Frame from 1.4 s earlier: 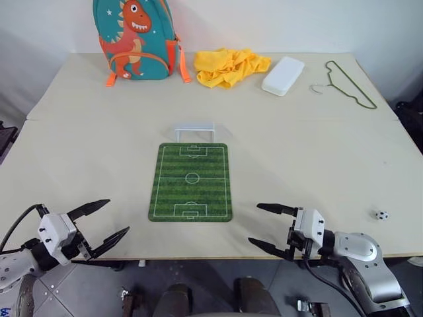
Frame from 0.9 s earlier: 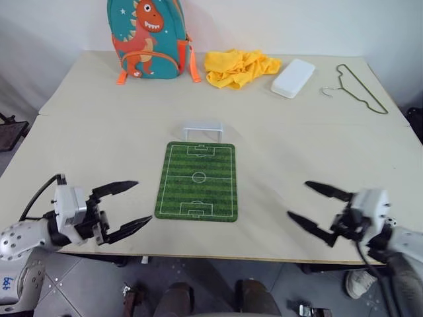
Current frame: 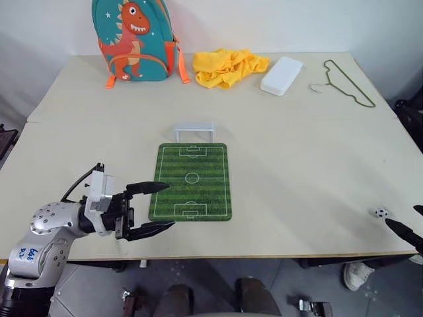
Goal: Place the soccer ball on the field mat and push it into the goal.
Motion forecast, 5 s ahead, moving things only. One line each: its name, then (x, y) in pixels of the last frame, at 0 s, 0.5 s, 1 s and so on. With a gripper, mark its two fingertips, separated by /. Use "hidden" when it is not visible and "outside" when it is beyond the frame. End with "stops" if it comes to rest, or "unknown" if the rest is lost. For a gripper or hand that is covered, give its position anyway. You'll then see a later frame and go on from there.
small soccer ball: (381, 213) (382, 214) (369, 205) (270, 197) (193, 207) (184, 210) (190, 206) (191, 209) (194, 211) (198, 210) (201, 210)
left gripper: (170, 186)/(176, 222) (170, 186)/(176, 223) (165, 187)/(171, 224) (138, 199)/(147, 233) (120, 209)/(133, 240) (118, 211)/(133, 239) (118, 209)/(133, 237) (118, 207)/(133, 236) stops
right gripper: (413, 207)/(385, 219) (395, 205)/(373, 217) (370, 198)/(358, 207) (265, 191)/(263, 202) (187, 201)/(188, 213) (179, 204)/(179, 216) (183, 199)/(183, 213) (182, 200)/(183, 218) (181, 202)/(182, 224) (178, 202)/(179, 224) (201, 191)/(203, 210)

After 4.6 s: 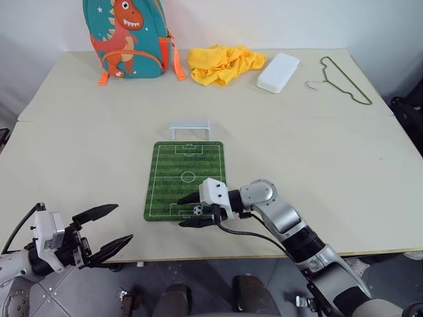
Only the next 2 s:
left gripper: (119, 205)/(133, 234) (120, 205)/(133, 234) (128, 210)/(137, 243) (125, 210)/(137, 241) (123, 207)/(136, 238)
right gripper: (177, 202)/(178, 224) (207, 188)/(210, 207) (222, 230)/(223, 234) (191, 218)/(192, 222) (189, 186)/(190, 190)

